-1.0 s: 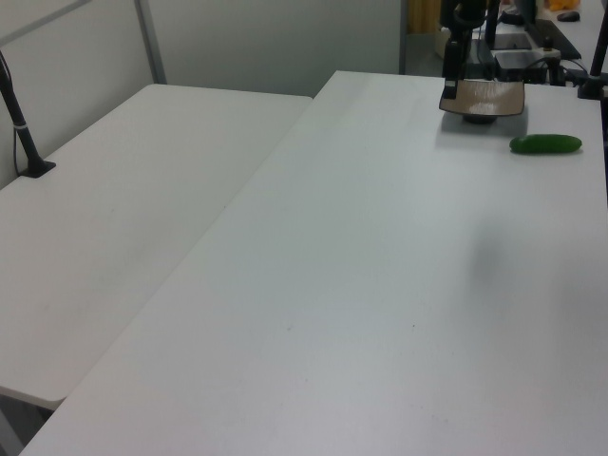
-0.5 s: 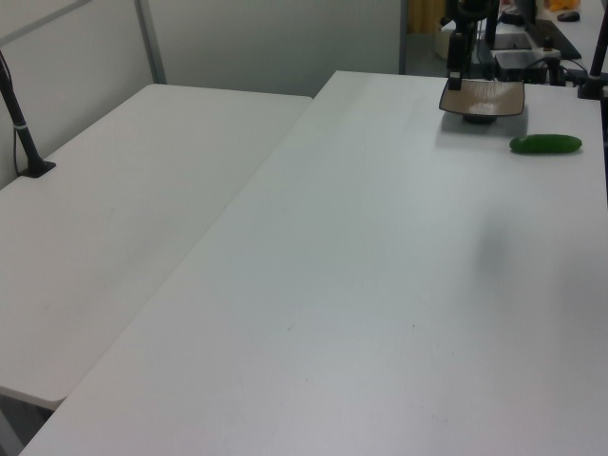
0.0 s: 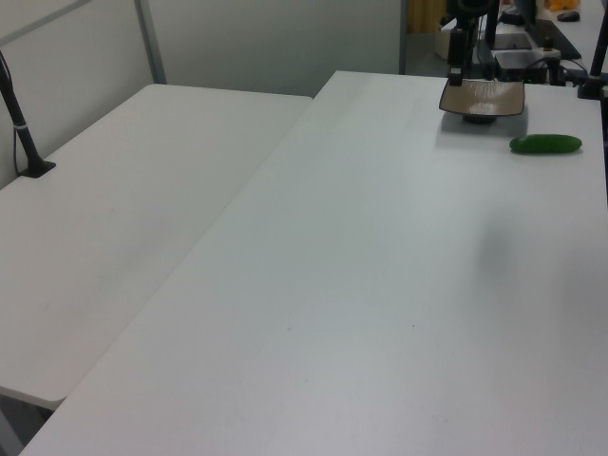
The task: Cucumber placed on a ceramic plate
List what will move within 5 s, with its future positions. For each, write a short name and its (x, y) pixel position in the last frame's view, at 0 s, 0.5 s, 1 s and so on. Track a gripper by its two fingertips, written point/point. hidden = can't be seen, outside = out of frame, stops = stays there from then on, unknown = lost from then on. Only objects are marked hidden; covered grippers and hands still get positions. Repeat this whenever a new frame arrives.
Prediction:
green cucumber: (545, 143) (545, 143) (545, 143) (545, 143) (545, 143) (544, 143) (524, 135) (497, 113) (495, 95) (489, 100) (486, 104)
black robot gripper: (455, 84)/(465, 69) (488, 66)/(493, 54) (529, 79)/(529, 66) (552, 108)/(548, 94) (549, 136)/(545, 121) (542, 152)/(538, 139) (520, 142)/(519, 132) (491, 117)/(493, 108) (489, 98)/(493, 91) (484, 90)/(492, 82) (479, 82)/(490, 75)

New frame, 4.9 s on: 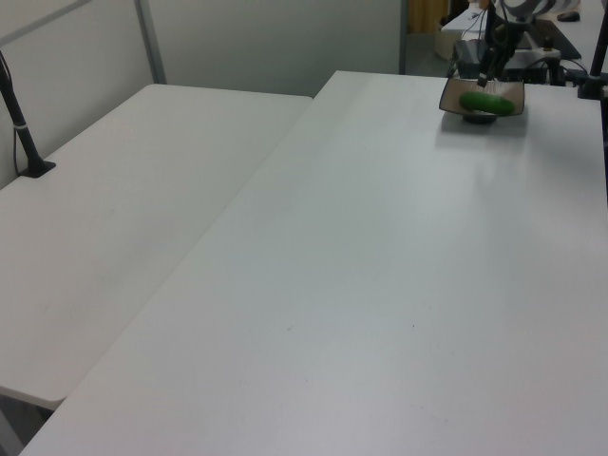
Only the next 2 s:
black robot gripper: (481, 84)/(491, 76) (468, 75)/(482, 70) (446, 78)/(460, 72) (433, 82)/(449, 73) (439, 83)/(455, 75)

